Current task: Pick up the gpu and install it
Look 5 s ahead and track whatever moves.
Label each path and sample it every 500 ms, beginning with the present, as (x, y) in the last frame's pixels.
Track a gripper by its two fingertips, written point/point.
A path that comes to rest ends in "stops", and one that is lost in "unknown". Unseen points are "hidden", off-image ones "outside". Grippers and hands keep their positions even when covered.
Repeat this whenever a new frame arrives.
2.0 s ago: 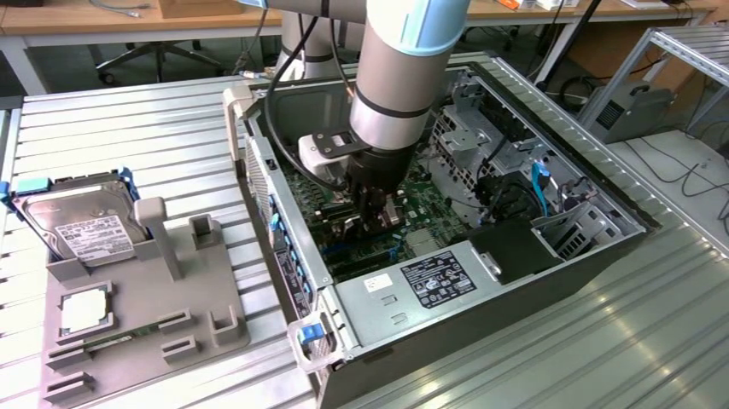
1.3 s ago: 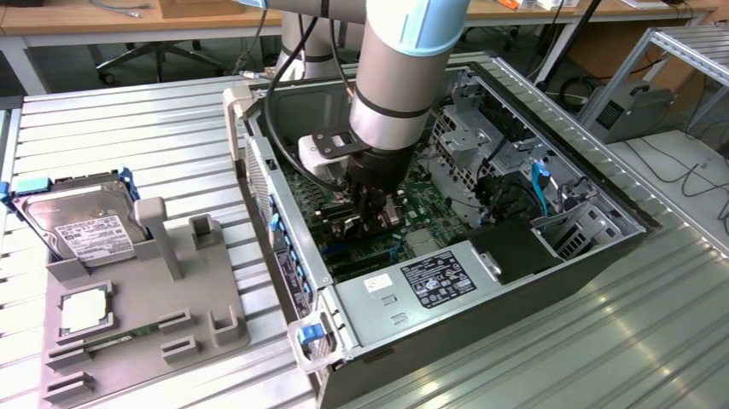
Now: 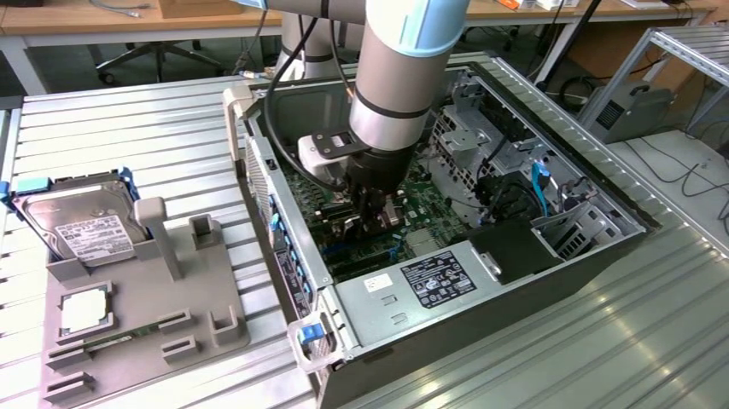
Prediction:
gripper: (357, 220)/(362, 230) (357, 220)/(362, 230) (357, 220)/(362, 230) (357, 220)/(362, 230) (356, 218)/(363, 232) (353, 212)/(366, 236) (354, 211)/(366, 235) (355, 204)/(368, 229) stops

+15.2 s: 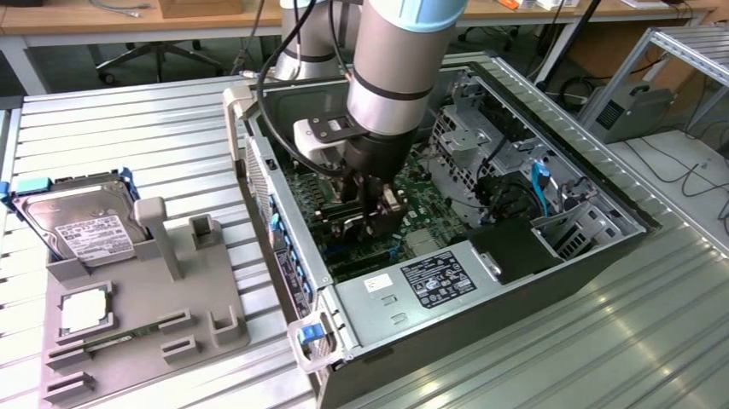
gripper: (350, 196)/(368, 231) (351, 190)/(369, 225) (353, 182)/(371, 218) (354, 174)/(374, 210) (356, 166)/(376, 203) (357, 160)/(377, 196) (357, 159)/(377, 196) (357, 159)/(377, 196) (357, 159)/(377, 196) (361, 169)/(372, 189) (365, 177)/(368, 182)

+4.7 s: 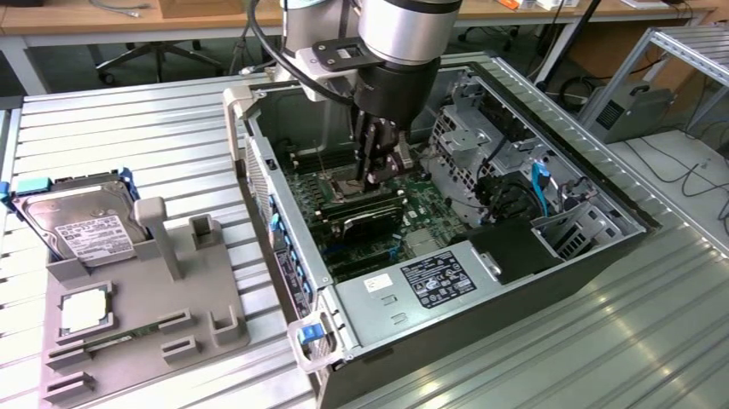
gripper: (363, 173)/(370, 186) (366, 179)/(366, 180) (366, 179)/(366, 180) (366, 180)/(366, 181) (365, 185)/(365, 185) (364, 188)/(364, 188) (361, 184)/(361, 184) (359, 187)/(359, 187) (359, 191)/(359, 192) (358, 196)/(358, 196) (363, 197)/(363, 197)

